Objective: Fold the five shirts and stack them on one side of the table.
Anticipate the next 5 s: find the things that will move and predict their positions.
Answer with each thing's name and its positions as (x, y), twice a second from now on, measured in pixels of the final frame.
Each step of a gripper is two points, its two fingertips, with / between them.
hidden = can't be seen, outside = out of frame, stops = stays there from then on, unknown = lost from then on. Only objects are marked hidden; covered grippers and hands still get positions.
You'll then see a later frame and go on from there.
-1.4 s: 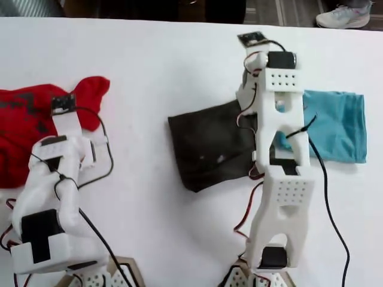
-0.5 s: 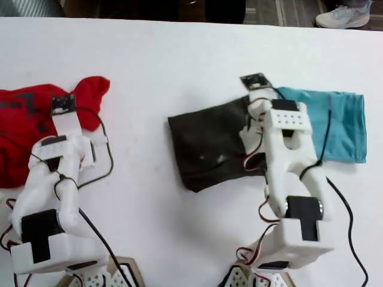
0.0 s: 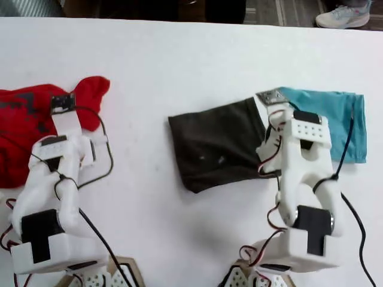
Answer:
folded dark olive shirt: (220, 144) (220, 145) (221, 145) (221, 146) (221, 146) (221, 146) (221, 148) (241, 133) (294, 111) (313, 110) (321, 114)
right gripper: (264, 165)/(271, 162) (245, 171)/(252, 168) (225, 178)/(233, 174) (228, 169)/(239, 165) (247, 141)/(263, 137) (243, 127)/(259, 122) (242, 129)/(251, 126) (263, 116)/(269, 114) (308, 102)/(315, 102) (330, 99)/(337, 100) (345, 100)/(352, 101)

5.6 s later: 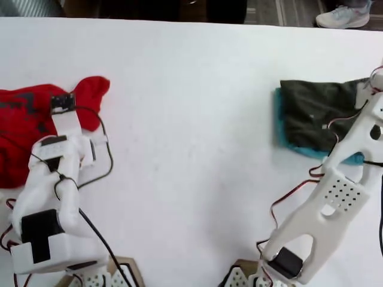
red printed shirt: (39, 126) (39, 126) (39, 126) (39, 126) (39, 126) (39, 126) (39, 126) (41, 121) (69, 99) (148, 88) (152, 133)
left gripper: (89, 154)/(83, 152) (89, 154)/(83, 152) (89, 154)/(83, 152) (89, 154)/(83, 152) (77, 151)/(70, 150) (50, 144)/(39, 145) (22, 138)/(7, 140) (23, 130)/(6, 128) (44, 82)/(38, 82) (119, 64)/(114, 62) (133, 120)/(128, 117)
right gripper: (362, 100)/(370, 102) (336, 104)/(347, 106) (316, 112)/(327, 114) (303, 127)/(315, 128) (284, 143)/(296, 141) (257, 158)/(269, 154) (230, 173)/(241, 168) (224, 176)/(235, 171) (231, 172)/(243, 169) (258, 161)/(272, 164) (253, 161)/(269, 163)

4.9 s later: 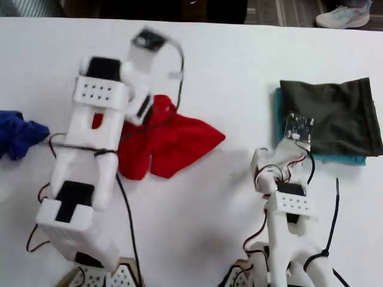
red printed shirt: (153, 133) (149, 133) (145, 133) (146, 127) (171, 127) (198, 132) (202, 134) (199, 130) (195, 122) (195, 118) (200, 121)
left gripper: (142, 119)/(137, 115) (106, 122)/(101, 120) (83, 121)/(78, 118) (81, 106)/(72, 105) (101, 111)/(86, 107) (142, 142)/(124, 131) (178, 165)/(160, 151) (181, 150)/(167, 139) (164, 115)/(155, 110) (158, 106)/(151, 101) (171, 136)/(159, 124)
right gripper: (258, 161)/(272, 164) (225, 160)/(246, 158) (183, 158)/(202, 148) (202, 132)/(209, 129) (239, 124)/(245, 122) (267, 129)/(273, 127) (273, 130)/(279, 129) (270, 129)/(276, 128) (264, 128)/(270, 127) (262, 129)/(268, 128) (269, 132)/(275, 132)

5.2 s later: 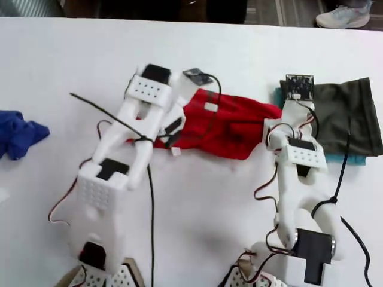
red printed shirt: (200, 121) (200, 121) (193, 113) (188, 121) (183, 139) (180, 148) stops
left gripper: (170, 145)/(157, 130) (164, 144)/(159, 138) (154, 122)/(150, 118) (153, 106)/(148, 103) (129, 138)/(124, 134) (118, 173)/(109, 162) (120, 189)/(108, 174) (125, 189)/(115, 177) (115, 183)/(108, 172) (109, 176)/(104, 167) (114, 171)/(111, 166)
right gripper: (270, 132)/(276, 132) (270, 132)/(276, 132) (269, 132)/(275, 132) (267, 127)/(273, 127) (256, 152)/(262, 150) (248, 168)/(254, 167) (246, 171)/(252, 169) stops

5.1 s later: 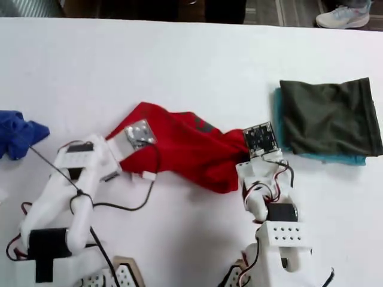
red printed shirt: (178, 148) (180, 143) (180, 148) (174, 156) (171, 158) (172, 158) (174, 155) (176, 153) stops
left gripper: (116, 170)/(112, 166) (112, 144)/(108, 139) (111, 158)/(108, 152) (114, 193)/(108, 183) (119, 212)/(110, 190) (126, 203)/(119, 184) (127, 191)/(121, 175) (128, 179)/(123, 167) (133, 188)/(128, 175) (139, 201)/(134, 187) (132, 199)/(127, 188)
right gripper: (246, 172)/(252, 170) (250, 155)/(256, 154) (245, 154)/(251, 152) (236, 163)/(242, 161) (234, 165)/(240, 163) (237, 161)/(243, 158) (242, 158)/(248, 155) (247, 154)/(253, 152) stops

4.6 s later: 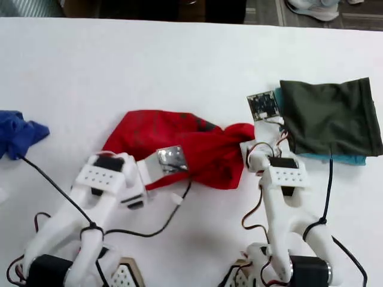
red printed shirt: (177, 151) (177, 151) (177, 151) (177, 151) (177, 151) (177, 151) (178, 149) (187, 144) (197, 145) (180, 155) (175, 151)
left gripper: (140, 204)/(135, 189) (130, 198)/(126, 187) (129, 201)/(121, 185) (127, 195)/(122, 182) (126, 188)/(122, 179) (127, 196)/(123, 185) (127, 183)/(124, 178) (127, 163)/(124, 158) (118, 161)/(116, 155) (86, 136)/(83, 132) (86, 142)/(81, 140)
right gripper: (248, 154)/(254, 152) (248, 154)/(254, 152) (248, 154)/(254, 152) (248, 154)/(254, 152) (248, 154)/(254, 152) (248, 154)/(254, 152) (250, 149)/(256, 147) (259, 133)/(265, 131) (274, 142)/(281, 139) (234, 145)/(240, 142) (230, 115)/(236, 112)

